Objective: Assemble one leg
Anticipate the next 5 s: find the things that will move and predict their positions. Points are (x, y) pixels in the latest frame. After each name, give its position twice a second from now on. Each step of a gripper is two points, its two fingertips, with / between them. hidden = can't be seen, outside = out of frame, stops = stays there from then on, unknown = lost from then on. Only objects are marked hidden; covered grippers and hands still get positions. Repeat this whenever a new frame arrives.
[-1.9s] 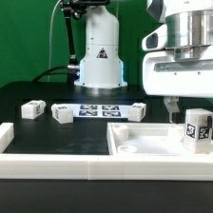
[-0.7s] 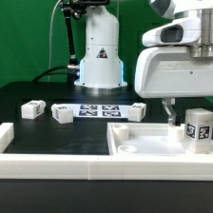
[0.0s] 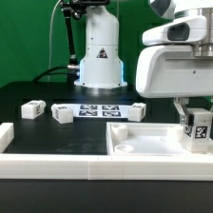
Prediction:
gripper: (189, 125)/(210, 124) (189, 125)/(207, 124) (188, 124)/(207, 125) (190, 123)/(205, 125) (192, 122)/(202, 125) (186, 120)/(208, 127) (177, 121)/outside (175, 122)/outside (177, 122)/outside (188, 122)/(207, 122) (187, 122)/(206, 123)

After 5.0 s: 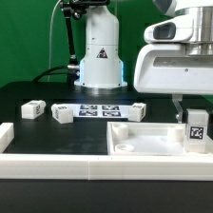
gripper: (187, 122)/(206, 123) (187, 120)/(205, 122) (189, 120)/(202, 122) (193, 118)/(197, 121) (191, 117)/(200, 123) (179, 117)/(208, 124) (170, 118)/(211, 124) (172, 120)/outside (178, 124)/outside (187, 124)/(211, 126) (185, 125)/(204, 126)

